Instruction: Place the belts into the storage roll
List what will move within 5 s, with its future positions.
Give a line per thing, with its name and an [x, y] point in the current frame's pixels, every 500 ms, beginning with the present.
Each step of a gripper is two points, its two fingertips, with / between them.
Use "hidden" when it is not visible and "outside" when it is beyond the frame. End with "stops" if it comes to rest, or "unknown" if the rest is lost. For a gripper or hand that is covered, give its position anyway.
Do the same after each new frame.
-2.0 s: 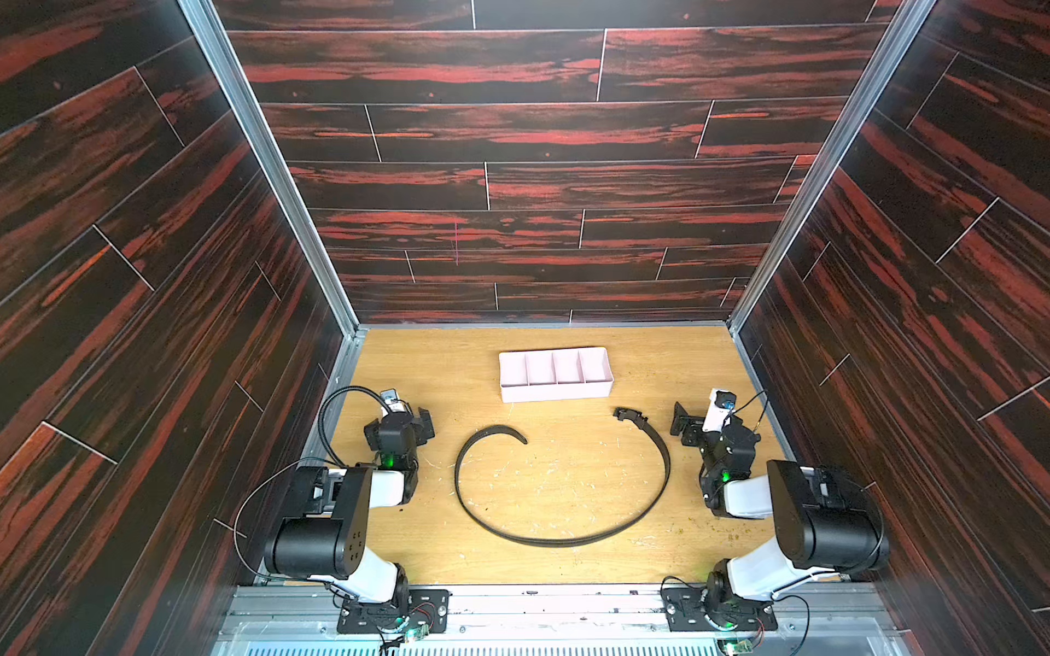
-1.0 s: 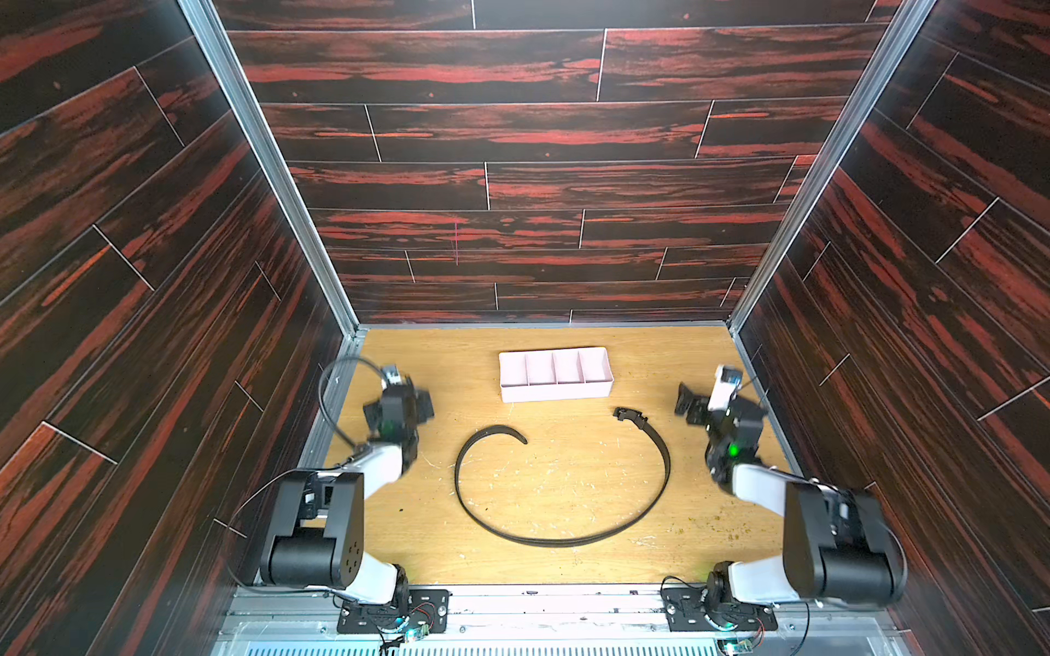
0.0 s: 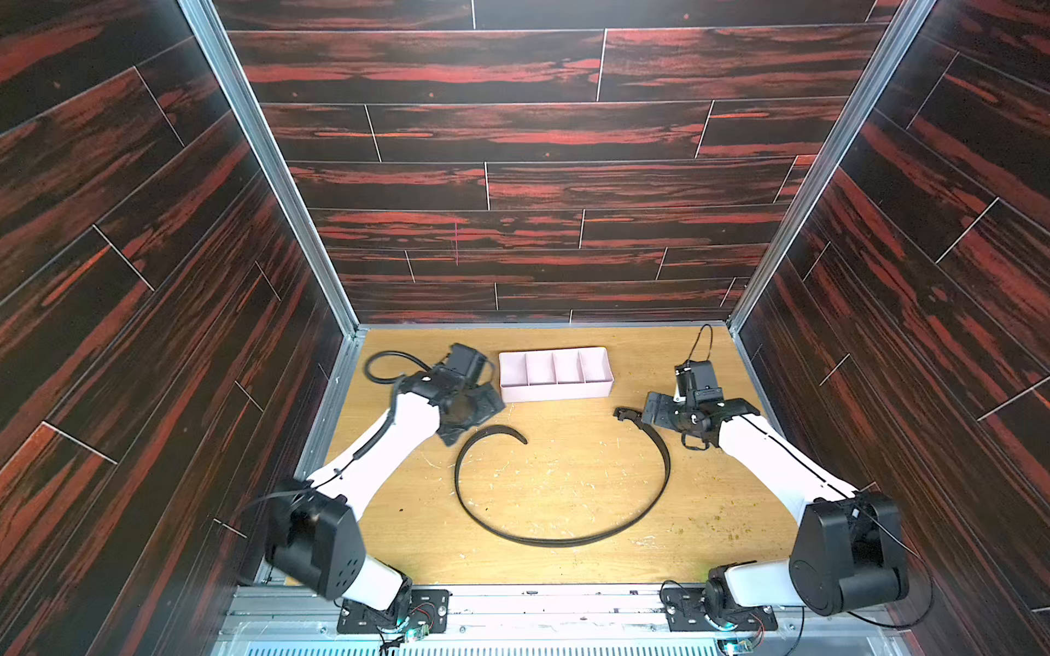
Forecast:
robot's left gripper: [460, 430]/[494, 406] [498, 437]/[520, 415] [512, 440]/[531, 423] [514, 449]/[524, 442] [514, 450]/[516, 449] [536, 470]/[538, 470] [540, 477]/[542, 477] [541, 479]/[543, 479] [542, 481]/[544, 481] [543, 480]/[552, 480] [550, 451]/[575, 443]
robot's right gripper: [645, 409]/[684, 420] [645, 418]/[685, 428] [647, 425]/[687, 436] [644, 440]/[682, 449] [650, 449]/[669, 452] [620, 430]/[628, 428] [599, 424]/[617, 417] [602, 414]/[619, 408] [589, 420]/[597, 416] [561, 417]/[572, 412] [596, 400]/[627, 398]

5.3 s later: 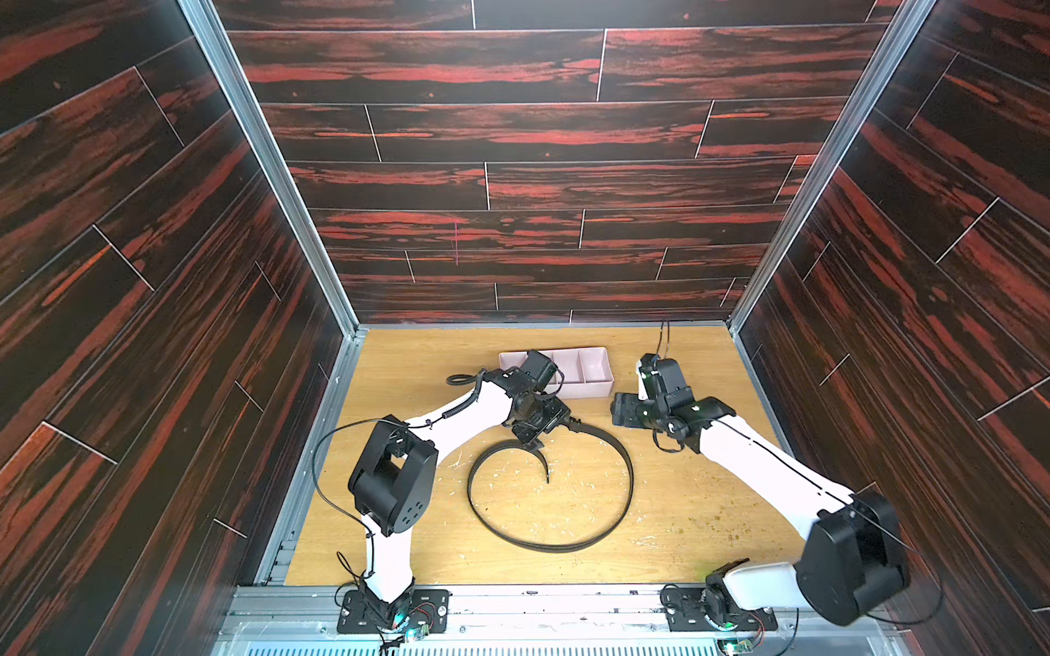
black belt: [551, 485] [551, 485] [551, 485] [550, 487] [546, 488] [543, 488] [543, 478] [554, 463] [571, 449] [578, 449] [596, 451]
robot's left gripper: [545, 444]/[567, 421] [560, 423]/[572, 396] [560, 429]/[570, 407] [560, 429]/[564, 420] [549, 424]/[551, 419] [536, 423]/[538, 418] [520, 424]/[522, 419] [465, 425]/[468, 419] [442, 448]/[444, 442] [474, 476]/[479, 470] [510, 498]/[519, 486]
robot's right gripper: [611, 407]/[643, 410] [623, 426]/[657, 430] [626, 432]/[660, 436] [614, 448]/[641, 448] [558, 470]/[579, 460] [535, 470]/[552, 461] [554, 461]/[555, 461] [602, 449]/[604, 448] [639, 443]/[640, 443] stops

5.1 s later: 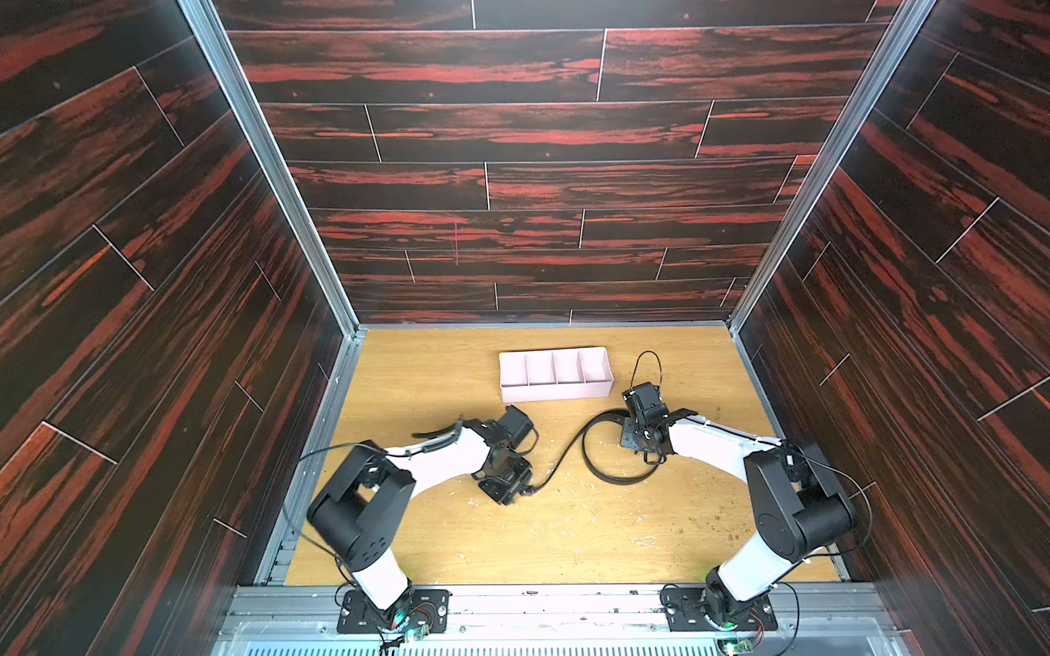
black belt: [599, 451] [599, 452] [599, 453] [599, 453] [599, 453] [574, 451] [550, 451] [576, 451] [591, 453] stops
robot's left gripper: [514, 500]/[525, 487] [497, 499]/[534, 479] [525, 448]/[547, 452] [543, 437]/[560, 442] [550, 446]/[559, 449] [510, 449]/[511, 450] [472, 474]/[473, 473] [533, 485]/[534, 484] [566, 472]/[575, 464] [558, 424]/[568, 423] [559, 434]/[569, 436]
robot's right gripper: [637, 438]/[638, 438] [636, 438]/[637, 438] [634, 441]/[636, 441] [634, 443]/[635, 443] [634, 443]/[635, 443] [636, 439]/[637, 439] [629, 431]/[631, 431] [628, 430]/[629, 430] [618, 432]/[619, 432] stops

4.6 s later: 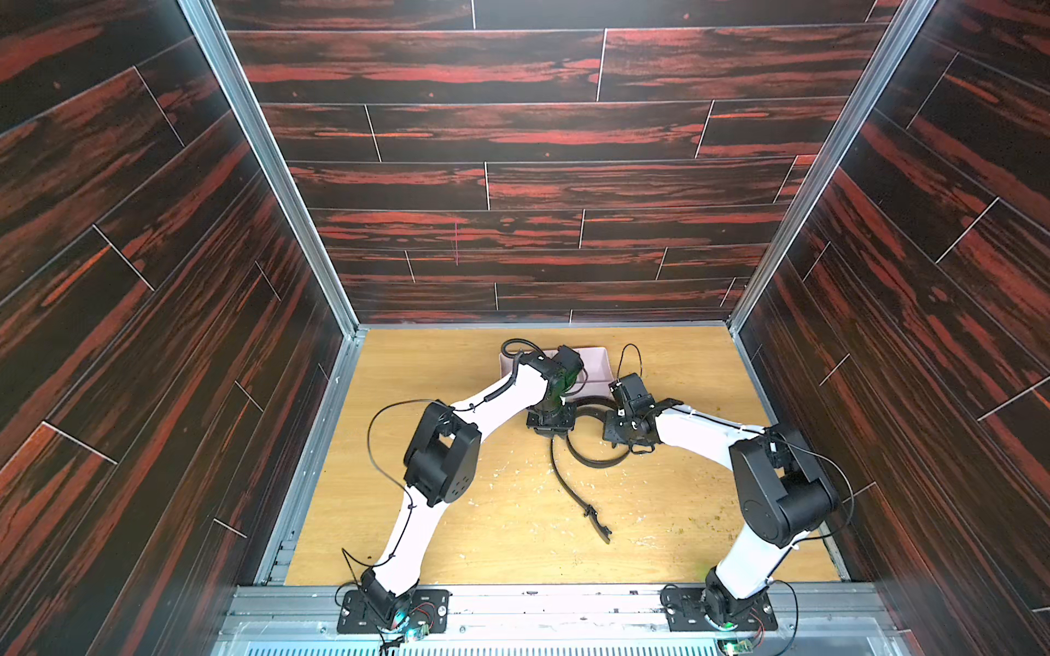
black belt: [591, 454] [591, 454] [590, 455] [584, 459] [574, 462] [564, 464] [564, 461] [571, 459] [576, 451] [582, 453] [578, 461]
robot's left gripper: [555, 436]/[565, 437] [560, 432]/[571, 434] [562, 432]/[572, 434] [557, 436]/[558, 437] [542, 440]/[544, 440] [527, 445]/[529, 446] [518, 452]/[519, 452] [516, 459]/[517, 460] [524, 462]/[525, 463] [535, 471]/[537, 472] [536, 475]/[538, 476]
robot's right gripper: [613, 432]/[614, 433] [612, 433]/[613, 433] [608, 434]/[610, 434] [598, 434]/[624, 438] [572, 501]/[598, 490] [577, 522]/[591, 513] [609, 503]/[615, 501] [645, 475]/[651, 476] [648, 439]/[653, 440] [645, 426]/[654, 427] [644, 419]/[676, 426]

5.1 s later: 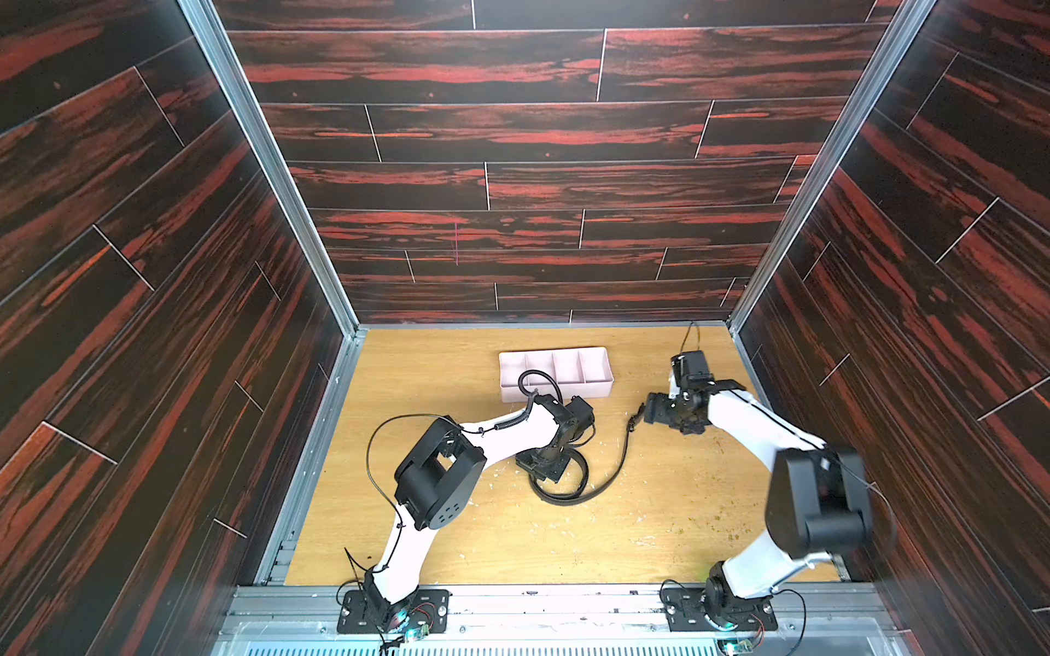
black belt: [577, 462] [577, 462] [579, 464] [587, 467] [586, 467] [569, 469] [559, 471] stops
robot's left gripper: [537, 476]/[538, 477] [538, 478]/[539, 478] [537, 478]/[538, 479] [534, 479]/[535, 480] [534, 478]/[535, 479] [533, 478]/[534, 479] [533, 479]/[535, 480] [534, 479]/[536, 480] [533, 479]/[535, 480] [534, 475]/[539, 477] [520, 451]/[532, 453]
robot's right gripper: [646, 415]/[678, 422] [627, 427]/[654, 437] [635, 432]/[639, 434] [664, 432]/[666, 432] [665, 428]/[667, 429] [601, 432]/[602, 432] [572, 436]/[586, 433] [579, 459]/[604, 459] [576, 472]/[594, 472] [584, 469]/[590, 469] [587, 468]/[592, 468]

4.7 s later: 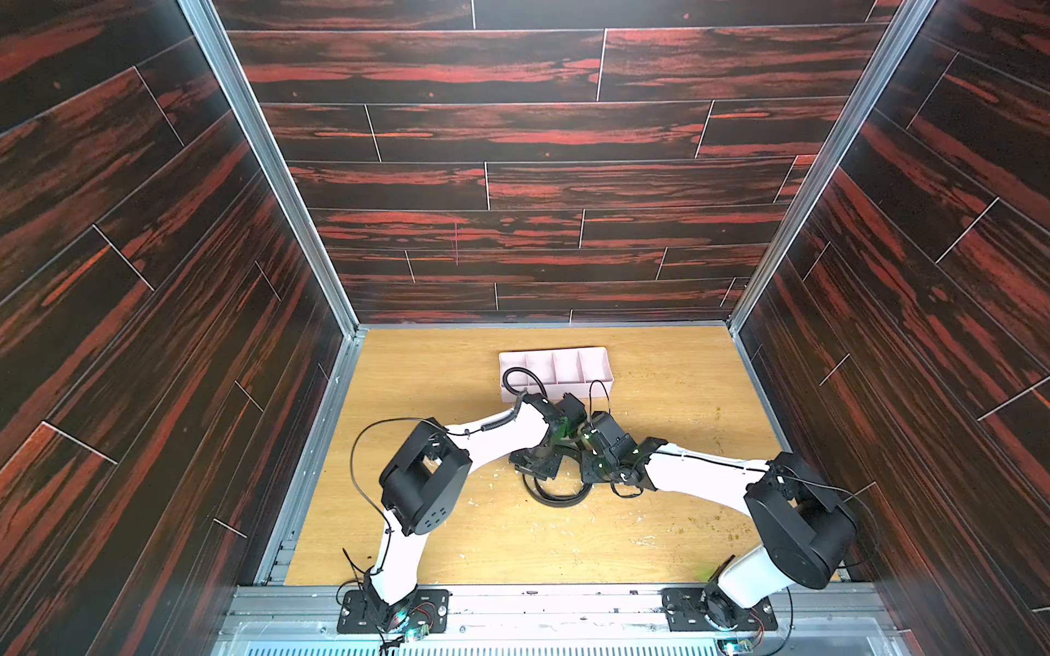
robot's left gripper: [527, 471]/[537, 475] [527, 430]/[540, 431] [558, 424]/[574, 417] [561, 428]/[575, 421] [566, 419]/[570, 417] [551, 429]/[556, 427] [520, 428]/[524, 426] [489, 432]/[493, 429] [476, 448]/[480, 445] [472, 457]/[476, 453] [492, 472]/[496, 469]

